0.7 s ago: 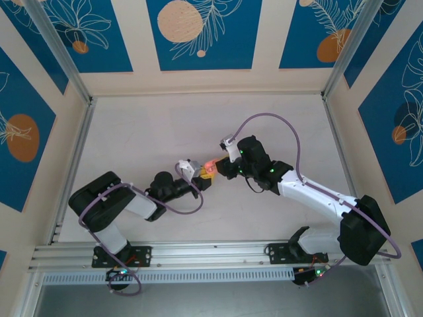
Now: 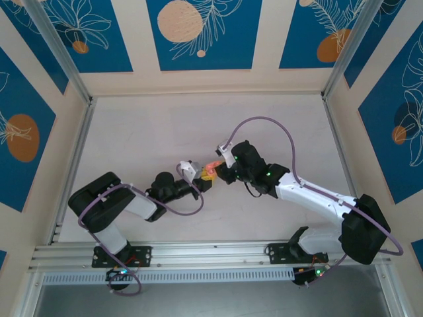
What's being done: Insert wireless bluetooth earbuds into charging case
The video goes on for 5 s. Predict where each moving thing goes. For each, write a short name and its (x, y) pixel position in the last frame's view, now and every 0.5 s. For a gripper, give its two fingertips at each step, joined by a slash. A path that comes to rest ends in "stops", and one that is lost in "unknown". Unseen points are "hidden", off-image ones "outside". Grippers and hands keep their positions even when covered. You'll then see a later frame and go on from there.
pink earbud charging case: (213, 168) (212, 168) (211, 166) (215, 169) (219, 176) (219, 175) (221, 177) (223, 179) (224, 181) (224, 180) (225, 171)
robot's left gripper: (212, 172)/(215, 175) (212, 172)/(214, 175) (211, 169)/(214, 173) (214, 173)/(216, 177) (218, 177)/(219, 182) (218, 175)/(220, 180) (219, 176)/(220, 181) (222, 179)/(223, 184) (223, 180)/(224, 185) (223, 179)/(224, 186) (213, 168)/(221, 184)
robot's right gripper: (222, 163)/(226, 161) (221, 166)/(226, 163) (219, 165)/(230, 162) (227, 157)/(236, 155) (223, 164)/(229, 163) (222, 167)/(227, 165) (234, 167)/(240, 161) (235, 179)/(239, 168) (231, 182)/(233, 173) (230, 181)/(230, 176) (234, 174)/(235, 171)

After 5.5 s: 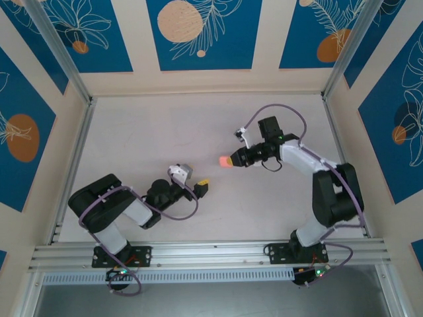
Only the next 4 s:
pink earbud charging case: (225, 162) (228, 164) (234, 166) stops
robot's left gripper: (192, 168)/(208, 178) (182, 169)/(200, 177) (179, 170)/(198, 178) (170, 158)/(193, 166) (122, 151)/(147, 151) (126, 161)/(149, 163) (122, 150)/(145, 151) stops
robot's right gripper: (233, 161)/(235, 160) (235, 163)/(237, 163) (239, 164)/(245, 165) (243, 155)/(253, 155) (268, 144)/(289, 145) (272, 149)/(293, 150) stops

